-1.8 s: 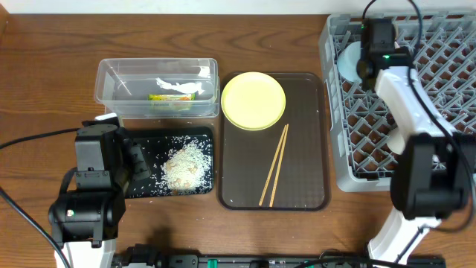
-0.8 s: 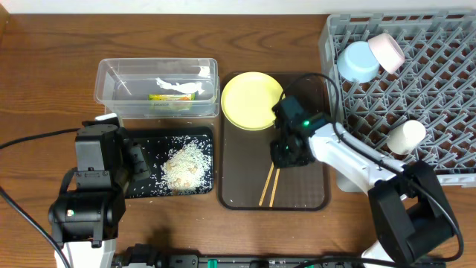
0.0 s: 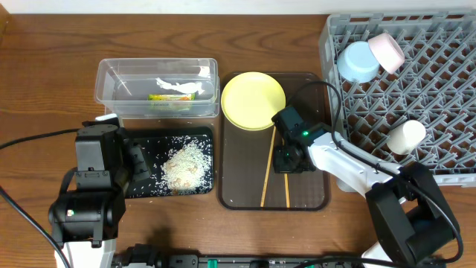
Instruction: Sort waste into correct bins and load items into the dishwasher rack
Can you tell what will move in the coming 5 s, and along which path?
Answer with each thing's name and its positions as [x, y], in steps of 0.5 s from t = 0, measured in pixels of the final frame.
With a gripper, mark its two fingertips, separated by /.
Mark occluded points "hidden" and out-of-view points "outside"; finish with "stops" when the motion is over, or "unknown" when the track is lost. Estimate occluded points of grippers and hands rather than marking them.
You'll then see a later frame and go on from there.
wooden chopstick: [286, 166] [310, 142] [332, 132] [348, 125] stops
wooden chopstick: [269, 165] [269, 165] [269, 165] [269, 165] [269, 165] [269, 165] [268, 165] [267, 165] [272, 165] [301, 144] [335, 122]
robot's right gripper: [286, 166]/[286, 166] [310, 139]/[310, 139] [356, 112]/[356, 112] [348, 114]/[360, 114] [285, 131]/[298, 130] [268, 168]/[281, 166] [267, 170]/[276, 169] [261, 168]/[270, 167] [268, 170]/[270, 170] [302, 157]/[302, 157] [350, 114]/[350, 114]

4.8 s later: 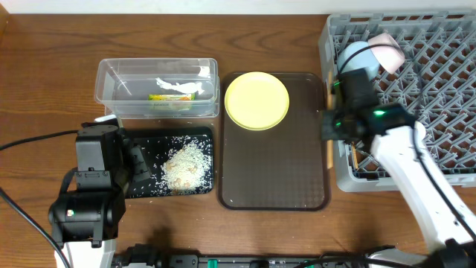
wooden chopstick: [329, 120] [342, 125] [350, 127] stops
yellow plate: [257, 100] [257, 100] [257, 100] [257, 100] [261, 103] [272, 110] [305, 110] [353, 105] [382, 103] stops
robot's left gripper: [119, 153]/[138, 149] [119, 153]/[139, 148] [118, 153]/[139, 148] [120, 153]/[140, 148] [120, 153]/[140, 148] [120, 153]/[140, 148] [120, 153]/[140, 148] [120, 153]/[140, 148] [118, 154]/[142, 148] [132, 143]/[159, 139] [131, 176]/[163, 174]
robot's right gripper: [330, 126]/[330, 126] [357, 121]/[357, 121] [340, 96]/[349, 95] [290, 98]/[302, 96] [282, 109]/[291, 109] [293, 117]/[293, 117] [380, 72]/[380, 72] [439, 80]/[439, 80] [397, 91]/[414, 90] [355, 98]/[386, 97] [347, 130]/[378, 131]

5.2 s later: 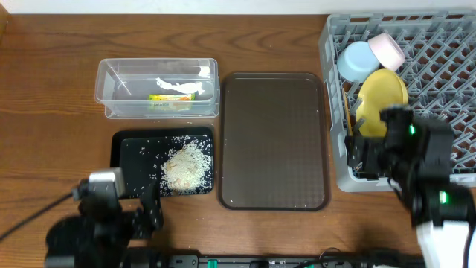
robot's left gripper: [119, 183]/[158, 184] [116, 188]/[159, 189] [116, 188]/[159, 189] [116, 188]/[160, 189] [116, 188]/[160, 189] [116, 188]/[160, 189] [116, 188]/[160, 190] [116, 172]/[158, 171] [125, 147]/[164, 146] [131, 152]/[168, 151] [131, 152]/[168, 151]
robot's right gripper: [348, 141]/[387, 140] [349, 161]/[390, 160] [349, 161]/[390, 160] [342, 152]/[385, 143] [336, 157]/[376, 149] stops

